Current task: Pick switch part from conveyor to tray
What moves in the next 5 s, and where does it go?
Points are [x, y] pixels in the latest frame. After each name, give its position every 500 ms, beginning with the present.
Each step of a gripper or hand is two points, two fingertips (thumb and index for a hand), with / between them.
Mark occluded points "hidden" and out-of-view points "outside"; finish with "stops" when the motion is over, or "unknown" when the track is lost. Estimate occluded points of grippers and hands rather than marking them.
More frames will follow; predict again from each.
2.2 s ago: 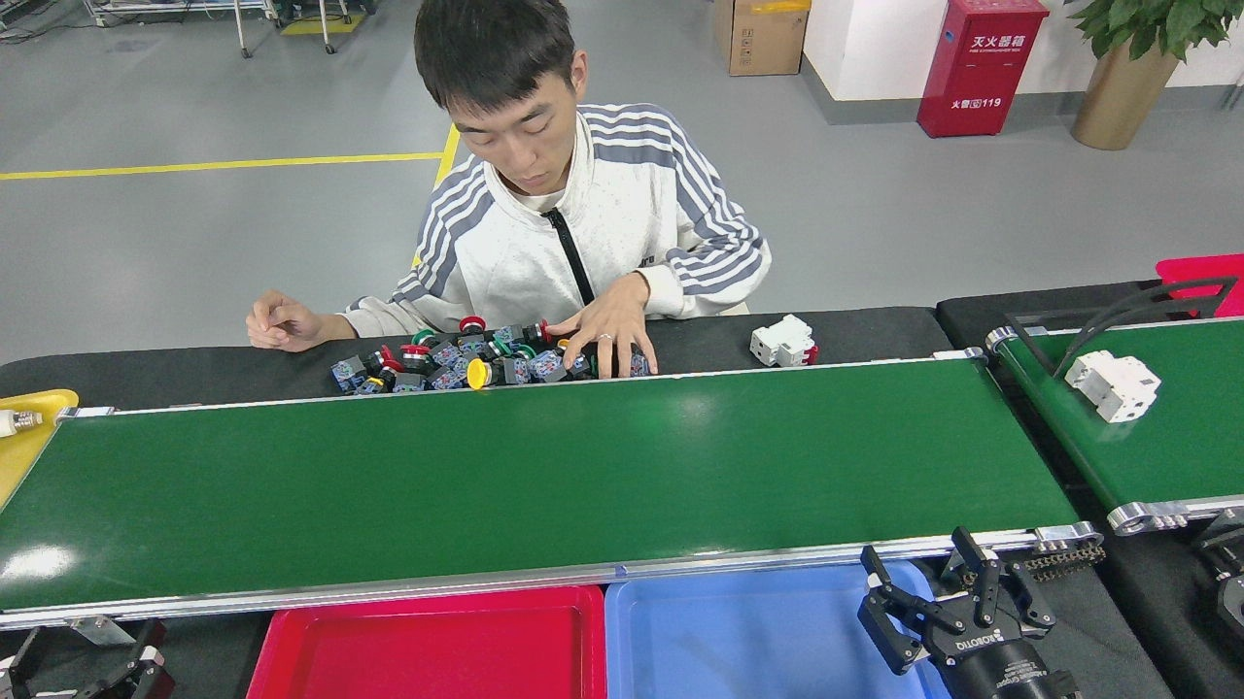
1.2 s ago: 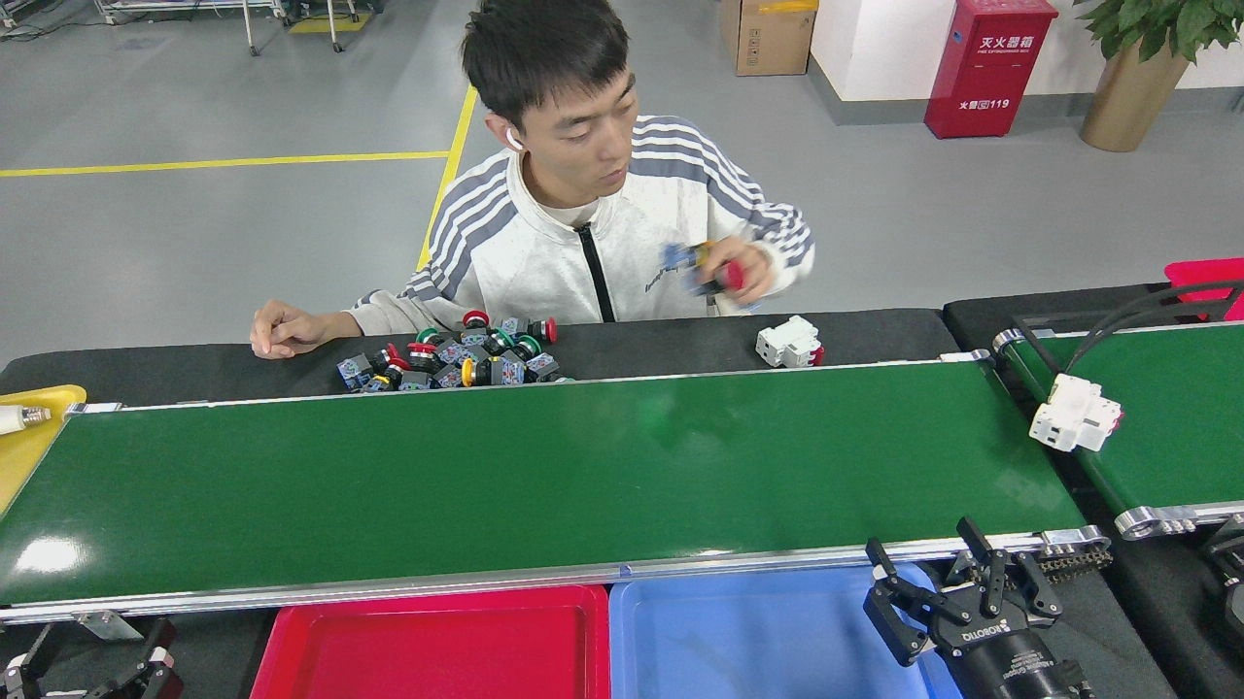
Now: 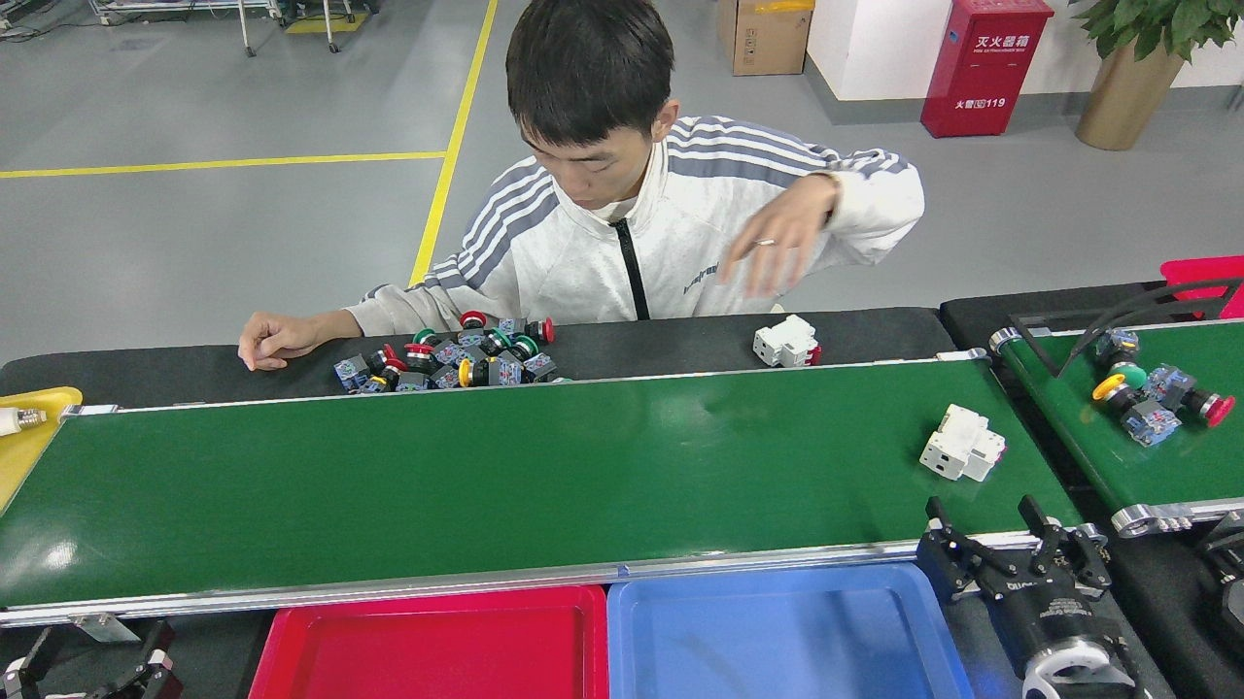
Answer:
white circuit breaker: [962, 445] [930, 450] [895, 447] [870, 443] [831, 441] [802, 504] [778, 647] [771, 664] stops
white circuit breaker with red levers: [785, 344] [793, 344] [798, 345] [807, 348] [809, 348] [811, 348] [812, 348] [817, 349] [820, 349] stops
yellow push-button switch: [1135, 408] [1090, 417] [999, 453] [959, 463] [919, 465] [884, 469] [843, 471] [805, 473] [767, 474] [735, 467] [732, 447]
red push-button switch: [1190, 396] [1150, 404] [1124, 427] [1017, 452] [962, 452] [929, 454] [888, 456] [851, 459] [815, 457] [780, 449] [764, 445]
green push-button switch: [1122, 359] [1099, 374] [1082, 391] [1051, 411] [993, 438] [960, 441] [920, 444] [884, 447] [847, 448] [810, 442] [787, 426]
green push-button switch: [511, 340] [517, 342] [528, 347] [790, 314] [1231, 395] [1209, 432] [1152, 440] [1061, 459] [974, 474] [930, 474] [895, 478]
green push-button switch: [501, 361] [507, 363] [515, 365] [614, 311] hidden [1202, 415] [1154, 425] [1096, 450] [1035, 478] [989, 478] [954, 483]
red push-button switch: [527, 332] [532, 336] [561, 354] [626, 291] hidden hidden [1217, 403] [1176, 412] [1121, 427] [1044, 454] [991, 462]
yellow push-button switch: [484, 371] [488, 365] [499, 367] [512, 361] [514, 361] [516, 361] [517, 361] [522, 362] [548, 358] [612, 350] [666, 354]
red push-button switch: [472, 332] [478, 328] [484, 328] hidden hidden hidden hidden hidden hidden [636, 365] [667, 364]
green push-button switch: [542, 369] [550, 367] [593, 365] [605, 365] [608, 365] [610, 365] [611, 364] [632, 364] [656, 364] [656, 360] [669, 357]
green push-button switch: [437, 346] [445, 344] [451, 344] [461, 342] [463, 342] [465, 342] [466, 342] [471, 341] [474, 340] stops
green push-button switch: [445, 375] [453, 373] [458, 371] [469, 371] [472, 371] [474, 371] [475, 370] [479, 368] [482, 367] stops
red push-button switch: [414, 367] [422, 365] [427, 363] [438, 361] [441, 361] [443, 361] [443, 360] [447, 359] [451, 359] stops
red push-button switch: [363, 367] [371, 365] [378, 363] [387, 361] [390, 361] [392, 359] [392, 359] [398, 358] [402, 357] stops
red push-button switch: [381, 379] [388, 375] [396, 373] [405, 371] [407, 371] [409, 371] [410, 370] [414, 369] [418, 369] stops
hand on the left: [259, 353]/[247, 363] [275, 350]/[264, 357] [283, 349]/[273, 357] [291, 352]/[280, 362] [283, 357]/[271, 368] [281, 356]/[270, 368] [297, 338]/[285, 342] [415, 335]/[401, 333] [579, 360]/[564, 368] [618, 344]/[601, 357] [622, 336]/[622, 370]
hand on the right: [741, 252]/[723, 278] [499, 336]/[518, 354] [519, 338]/[513, 355] [786, 300]/[795, 323] [1219, 358]/[1241, 354] [1238, 310]/[1242, 292] [957, 334]/[955, 328] [607, 342]/[593, 365] [638, 342]/[630, 365] [641, 336]/[632, 357] [665, 337]/[653, 363]
robot's left gripper: [64, 636]/[165, 631] [81, 621]/[180, 618] [81, 615]/[179, 611] [108, 591]/[203, 591] [111, 586]/[206, 585] [111, 593]/[205, 593] [85, 597]/[183, 593] [90, 588]/[187, 585] [103, 574]/[199, 573] [114, 569]/[209, 569] [113, 570]/[208, 570]
robot's right gripper: [1024, 501]/[939, 502] [988, 479]/[906, 475] [950, 458]/[871, 455] [917, 456]/[840, 455] [835, 438]/[819, 440] [807, 494]/[794, 500] [851, 592]/[783, 636] [948, 521]/[858, 518] [820, 492]/[739, 493] [803, 478]/[725, 480] [801, 449]/[725, 452]

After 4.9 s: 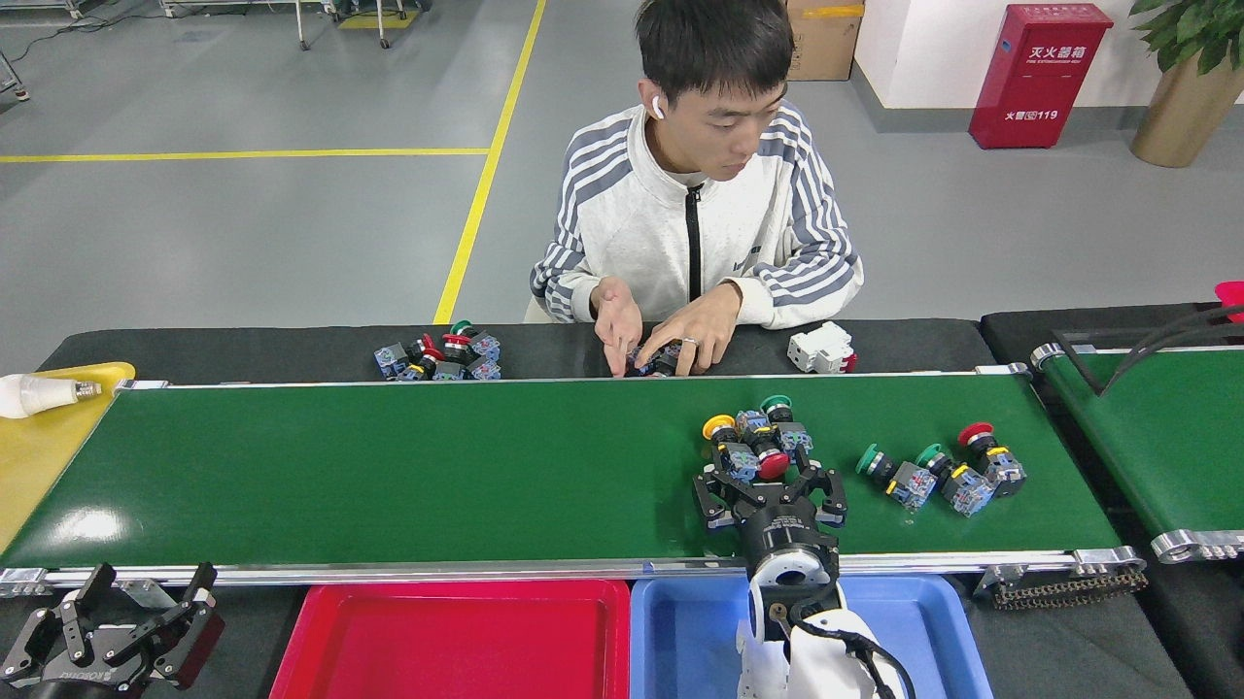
white circuit breaker with red levers: [820, 349] [842, 353] [842, 353] [839, 353] [834, 351] [1097, 374] [1211, 410] [1167, 430] [1113, 444] [1054, 474] [1020, 476]
yellow push-button switch: [731, 450] [695, 460] [587, 509] hidden hidden hidden hidden hidden hidden hidden hidden
red push-button switch: [762, 445] [729, 459] [621, 498] [466, 654] [463, 654] [460, 656] [456, 656] [453, 656] [456, 653] [463, 655] [445, 676]
green push-button switch: [787, 429] [777, 420] [748, 417] [707, 415] [664, 415] [624, 415] [578, 416] [532, 415] [488, 450] [423, 592] [418, 608]
green push-button switch: [896, 476] [875, 482] [828, 482] [787, 481] [740, 480] [695, 478] [650, 472] [610, 470] [582, 518] [521, 636] [538, 693]
green push-button switch: [954, 480] [935, 487] [888, 487] [845, 487] [799, 485] [752, 482] [701, 479] [655, 480] [632, 525] [577, 621] [575, 649]
red push-button switch: [991, 458] [973, 468] [929, 468] [886, 468] [839, 464] [795, 463] [742, 450] [690, 434] [663, 433] [637, 435] [596, 437]
yellow push-button switch: [657, 357] [821, 375] [1207, 445] [1149, 444] [1036, 482] [986, 479] [934, 474] [882, 470] [850, 474] [823, 482] [783, 482]
red push-button switch: [651, 365] [690, 363] hidden [1209, 455] [1118, 463] [1032, 491] [981, 485] [929, 480] [894, 486] [868, 495] [825, 495]
green push-button switch: [669, 357] hidden hidden hidden [1220, 437] [1166, 440] [1078, 451] [990, 467] [959, 473] [936, 483] [895, 483]
green push-button switch: [474, 340] [496, 336] [496, 336] [494, 336] [490, 344] [512, 350] [553, 325] [703, 287] [1119, 302] [1206, 414] [1163, 417]
green push-button switch: [482, 367] [501, 363] [501, 363] [500, 363] [506, 363] [522, 364] [553, 345] [718, 309] [1166, 268] hidden [1193, 433]
red push-button switch: [451, 359] [470, 355] [470, 355] [469, 355] [475, 357] [495, 360] [531, 336] [710, 298] [1172, 274] hidden [1237, 447]
red push-button switch: [418, 369] [437, 363] [437, 363] [435, 363] [434, 365] [450, 366] [444, 366] [436, 367] [445, 364] [462, 361] [459, 361]
hand on the left: [632, 349]/[620, 375] [609, 314]/[628, 361] [614, 311]/[640, 355] [608, 305]/[641, 332] [523, 355]/[500, 369] [540, 360]/[512, 373] [567, 324]/[546, 343] [719, 277]/[727, 298] [1143, 274]/[1193, 268] outside [528, 212]/[491, 224]
hand on the right: [649, 340]/[638, 365] [688, 334]/[676, 359] outside [1217, 362]/[1223, 350] [807, 334]/[815, 361] [1089, 357]/[1100, 374] [996, 342]/[1001, 360] [714, 306]/[707, 329] [713, 310]/[705, 327] [730, 315]/[720, 330] [725, 317]/[713, 330]
robot's left gripper: [113, 570]/[207, 570] [140, 557]/[232, 560] [141, 559]/[232, 562] [139, 564]/[230, 567] [305, 495]/[385, 521] [544, 456]/[616, 487] [541, 427]/[610, 451] [519, 421]/[529, 422] [469, 457]/[477, 463] [360, 562]/[422, 617] [216, 590]/[305, 595]
robot's right gripper: [802, 452]/[724, 455] [760, 447]/[751, 448] [623, 499]/[610, 506] [606, 579]/[538, 641] [946, 541]/[855, 531] [821, 504]/[746, 523] [732, 468]/[663, 495] [634, 472]/[629, 475] [649, 508]/[648, 509] [590, 577]/[527, 649] [877, 557]/[788, 553]

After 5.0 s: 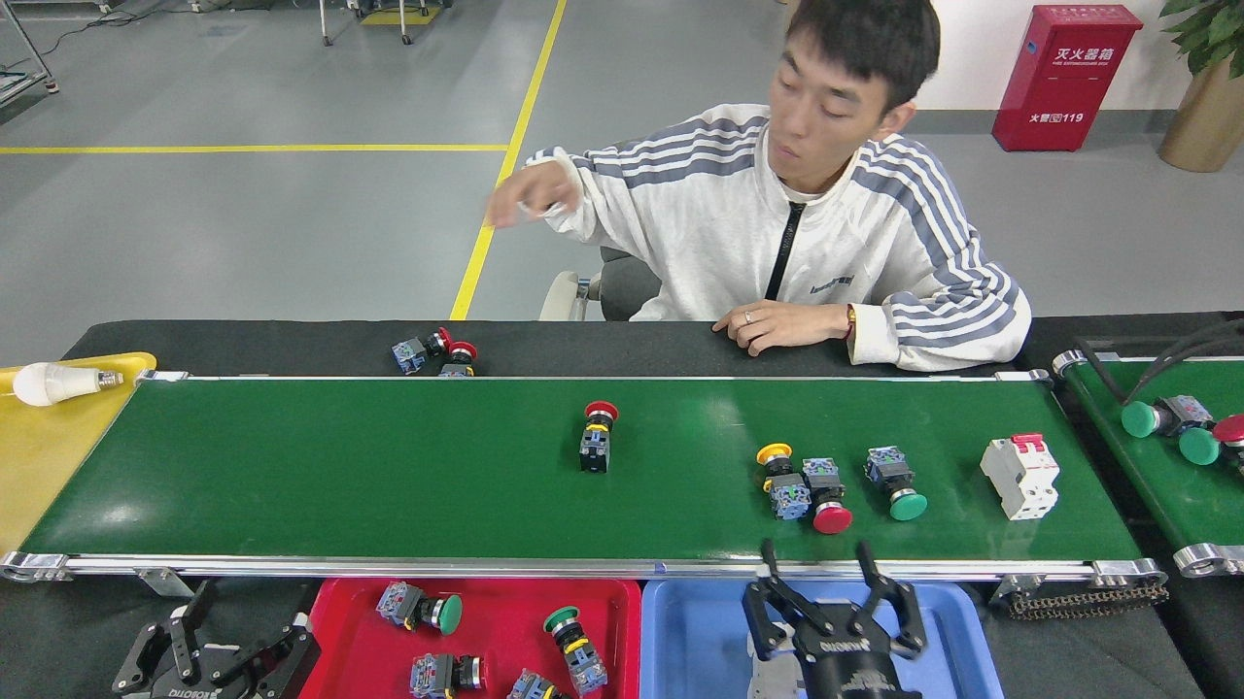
white circuit breaker with red levers: [1020, 476] [972, 474] [923, 471] [885, 471] [850, 475] [803, 474] [754, 472] [715, 471] [675, 469] [647, 459] [631, 435]
red push-button switch: [597, 437] [554, 437] [510, 435] [478, 431] [421, 508] [358, 649] [380, 680] [387, 685] hidden hidden hidden
yellow push-button switch: [783, 482] [736, 480] [689, 478] [655, 475] [600, 531] [536, 633] [533, 650] hidden hidden hidden hidden
red push-button switch: [826, 495] [779, 493] [729, 492] [692, 483] [641, 527] [573, 622] [535, 640] [504, 616] stops
green push-button switch: [896, 483] [847, 480] [800, 478] [763, 478] [731, 478] [687, 480] [638, 480] [600, 479] [560, 477] [523, 475] [483, 472]
green push-button switch: [1164, 417] [1108, 417] [1036, 466] [939, 501] [897, 506] [850, 507] [800, 505] [762, 504] [721, 502] [686, 496] [650, 490]
green push-button switch: [1193, 433] [1135, 437] [1052, 443] [1006, 447] [975, 451] [931, 450] [881, 447] [845, 448] [807, 447] [769, 448] [726, 445]
red push-button switch: [1238, 447] [1188, 456] [1086, 492] [1032, 503] [998, 508] [952, 509] [900, 505] [861, 505] [820, 505] [777, 504] [730, 501]
red push-button switch: [420, 351] [450, 359] [991, 270] hidden [1227, 388] [1194, 402] [1164, 414] [1133, 442] [1062, 474] [1005, 488] [957, 484]
red push-button switch: [459, 361] [476, 363] [987, 299] hidden [1206, 441] [1148, 456] [1070, 478] [1030, 485] [989, 486] [948, 486] [901, 484]
hand on the left: [529, 210]/[492, 221] [497, 363]/[456, 362] [987, 307]/[1011, 303] [1141, 325]/[1168, 326] [1020, 252]/[1050, 241] outside outside outside outside outside outside
hand on the right: [725, 317]/[713, 330] [721, 318]/[710, 332] [720, 318]/[708, 330] [729, 320]/[720, 332] [752, 324]/[746, 336] stops
robot's left gripper: [217, 590]/[306, 595] [354, 483]/[431, 508] [452, 447]/[521, 467] [457, 444]/[475, 446] [394, 526]/[430, 546] [258, 593]/[337, 619] [221, 602]/[306, 615] [444, 494]/[514, 544] [500, 473]/[568, 507] [500, 476]/[566, 506] [484, 469]/[505, 473]
robot's right gripper: [873, 555]/[785, 551] [848, 531]/[762, 527] [773, 501]/[692, 513] [707, 474]/[637, 489] [651, 470]/[650, 471] [591, 609]/[528, 687] [843, 565]/[754, 567] [836, 487]/[749, 485] [716, 468]/[635, 481] [668, 450]/[641, 456] [632, 434]/[631, 435]

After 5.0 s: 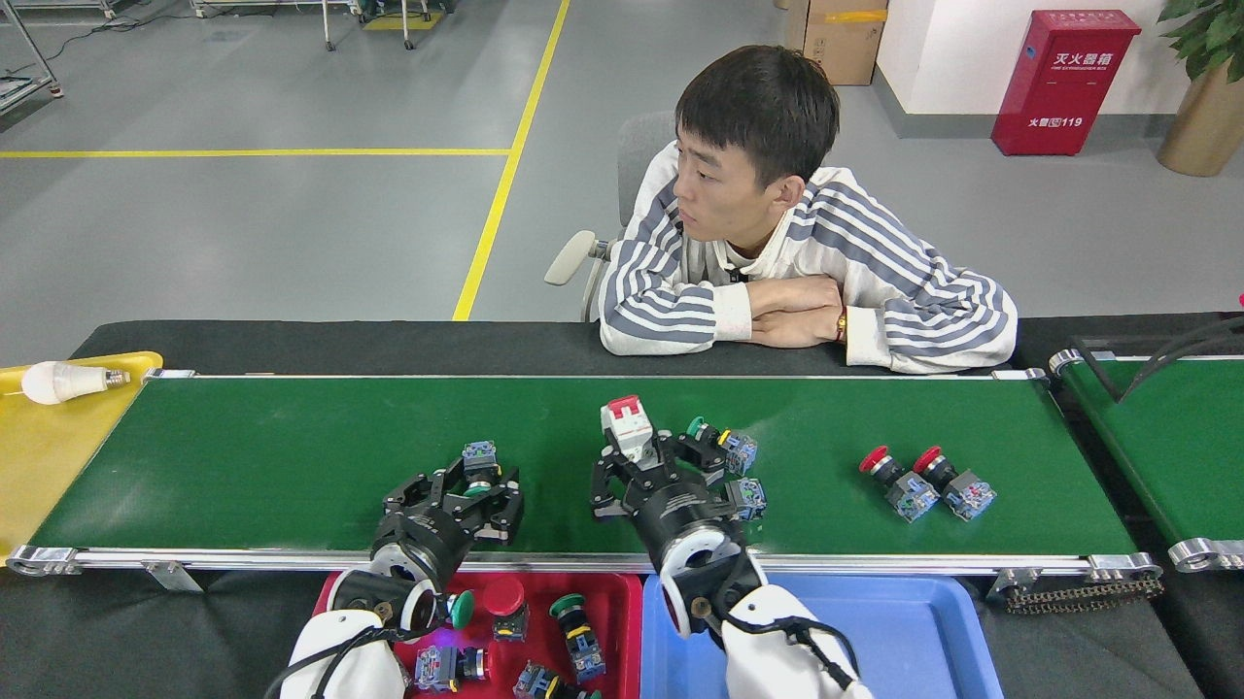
white circuit breaker: hidden [774, 660] [780, 660] [785, 662] [787, 662] [785, 662] [785, 662] hidden [799, 664] [799, 664] [764, 659]
white circuit breaker with red levers: [630, 433] [773, 566] [906, 678] [908, 680] [912, 680] hidden [916, 681] [929, 686] [929, 687] [927, 687] [889, 671]
red push-button switch: [449, 668] [439, 678] [443, 676] [449, 674] [451, 672] [451, 671] [453, 669] [466, 661] [466, 660] [463, 664] [424, 682]
green push-button switch: [432, 606] [420, 614] [426, 612] [432, 608] [435, 606] [433, 605] [436, 603] [450, 599] [449, 598] [439, 602] [392, 613]
red push-button switch: hidden [375, 683] [379, 683] [383, 674] [386, 672] [385, 671] [389, 669] [400, 665] [400, 654] [402, 664] [355, 679]
red push-button switch: [505, 610] [494, 616] [498, 616] [505, 615] [507, 613] [507, 611] [510, 609] [522, 605] [521, 604] [496, 613] [459, 626]
green push-button switch: [480, 472] [426, 530] [350, 625] [354, 621] [359, 618] [358, 619] [362, 616] [376, 609] [375, 604] [371, 606] [329, 628]
green push-button switch: [647, 489] [599, 480] [562, 482] [525, 481] [487, 480] [446, 479] [419, 482] [438, 504] [439, 608] [435, 615] [397, 637]
green push-button switch: [723, 445] [667, 445] [632, 449] [597, 448] [559, 447] [520, 446] [488, 444] [467, 440] [425, 441] [388, 441] [296, 463]
red push-button switch: [727, 501] [671, 503] [632, 505] [593, 505] [552, 504] [511, 502] [489, 499] [504, 499] [470, 532] [427, 532] [336, 552]
red push-button switch: [954, 483] [898, 478] [863, 482] [826, 485] [786, 485] [737, 484] [676, 479] [640, 476] [594, 508] [551, 604] [512, 613]
red push-button switch: [898, 483] [842, 480] [805, 484] [770, 487] [728, 485] [685, 483] [642, 484] [610, 490] [565, 532] [533, 655] [512, 655]
hand on the right: [756, 322]/[750, 336] [741, 320]/[735, 334] [748, 320]/[743, 334] [754, 322]/[749, 336] [758, 322]/[752, 336] [756, 322]/[750, 336] [759, 323]/[753, 336] [778, 326]/[772, 339] [781, 326]/[775, 340] [780, 326]/[774, 340] [732, 319]/[726, 333]
robot's left gripper: [480, 469]/[498, 473] [418, 533]/[438, 544] [323, 604]/[396, 632] [219, 599]/[307, 587] [317, 541]/[397, 563] [368, 491]/[442, 508] [378, 483]/[440, 493] [427, 493]/[442, 497] [391, 592]/[462, 632] [313, 598]/[392, 622] [289, 597]/[372, 613]
robot's right gripper: [638, 427]/[637, 427] [790, 565]/[782, 570] [958, 624]/[886, 652] [932, 542]/[848, 543] [867, 500]/[794, 529] [773, 489]/[708, 527] [678, 470]/[617, 509] [613, 478]/[608, 481] [576, 509]/[570, 515] [545, 551]/[489, 630] [928, 486]/[842, 482]

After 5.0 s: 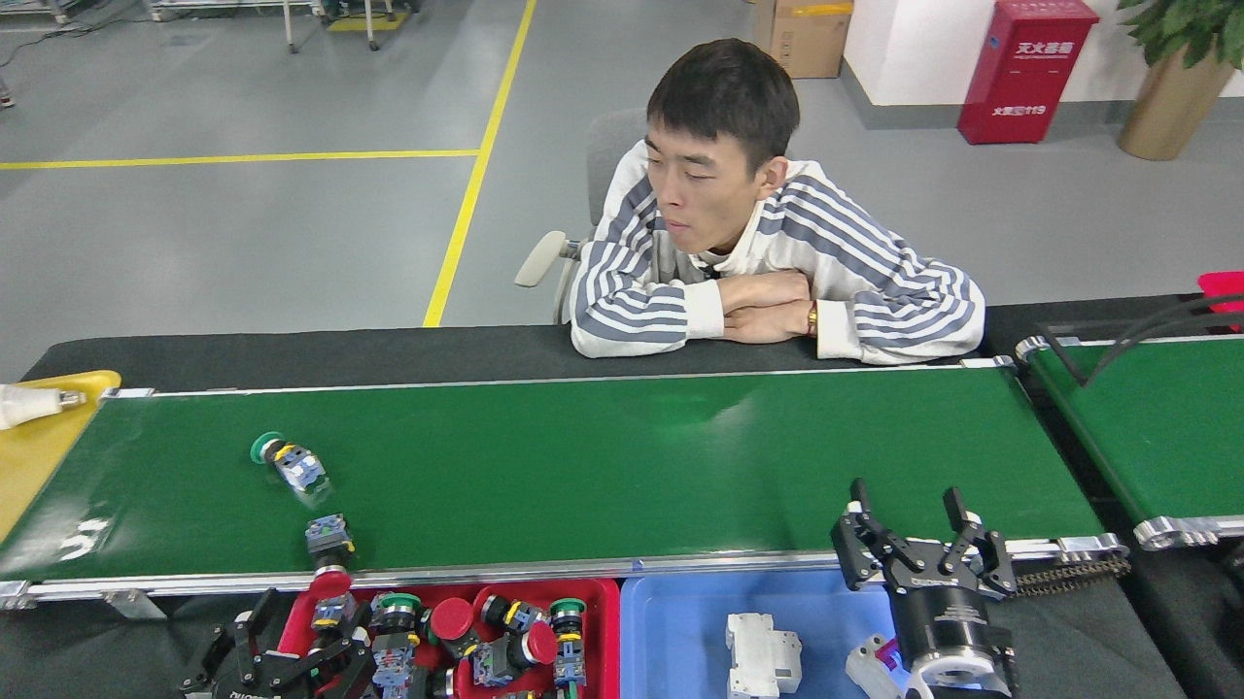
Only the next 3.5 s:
green push-button switch: [327, 629] [307, 653] [314, 649] [329, 635] stops
green push-button switch: [290, 464] [217, 485] [185, 482] [173, 469] [135, 466] [80, 471] [48, 470] [8, 491]
red push-button switch: [330, 553] [256, 573] [277, 567] [328, 622] [343, 674] stops
hand on the left: outside outside outside outside outside outside [710, 297]/[721, 291] [284, 307]/[276, 289]
hand on the right: [729, 318]/[723, 332] [700, 317]/[694, 330] [707, 318]/[701, 331] [729, 319]/[723, 333] [734, 320]/[729, 333] [723, 318]/[716, 333] [711, 318]/[700, 341] [727, 334]/[719, 355]
robot's left gripper: [284, 597]/[369, 611] [231, 590]/[315, 586] [252, 559]/[272, 557] [311, 629]/[390, 654] [202, 647]/[294, 651] [192, 597]/[285, 603] [158, 595]/[254, 597] [132, 601]/[229, 600]
robot's right gripper: [943, 492]/[857, 485] [999, 510]/[909, 498] [1000, 517]/[910, 508] [1014, 561]/[922, 560] [1001, 549]/[915, 562] [1037, 543]/[949, 553] [1056, 557]/[968, 566] [1054, 561]/[966, 569]

